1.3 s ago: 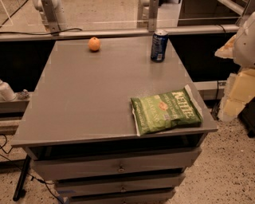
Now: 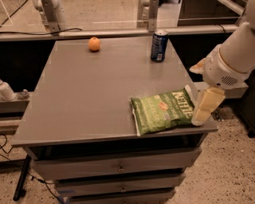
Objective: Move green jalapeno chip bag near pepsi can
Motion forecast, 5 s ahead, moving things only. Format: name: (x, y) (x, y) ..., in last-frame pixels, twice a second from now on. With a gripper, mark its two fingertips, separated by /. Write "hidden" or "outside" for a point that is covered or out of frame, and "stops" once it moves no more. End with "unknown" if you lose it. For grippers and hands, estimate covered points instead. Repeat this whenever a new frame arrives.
green jalapeno chip bag: (166, 111) (166, 111) (164, 108) (163, 102) (169, 93) (176, 82) (183, 71) (186, 65) (178, 63) (168, 62) (163, 62)
robot gripper: (195, 124)/(190, 70) (187, 125)/(184, 81) (183, 118)/(181, 92) (183, 105)/(182, 95) (187, 90)/(186, 84) (192, 75)/(191, 72) (199, 65)/(197, 62) (202, 58)/(200, 56) (193, 57)/(191, 54) (182, 55)/(181, 53) (178, 55)/(177, 53)

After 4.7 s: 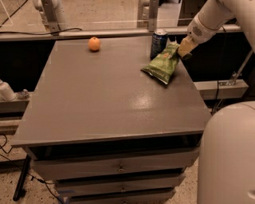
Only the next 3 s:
green jalapeno chip bag: (165, 62) (163, 62) (165, 63) (166, 66) stops
robot gripper: (180, 55)/(178, 52) (178, 56)/(176, 53) (180, 57)/(178, 54) (175, 64)/(177, 52) (185, 68)/(187, 46) (202, 71)/(203, 39) (220, 74)/(218, 32)

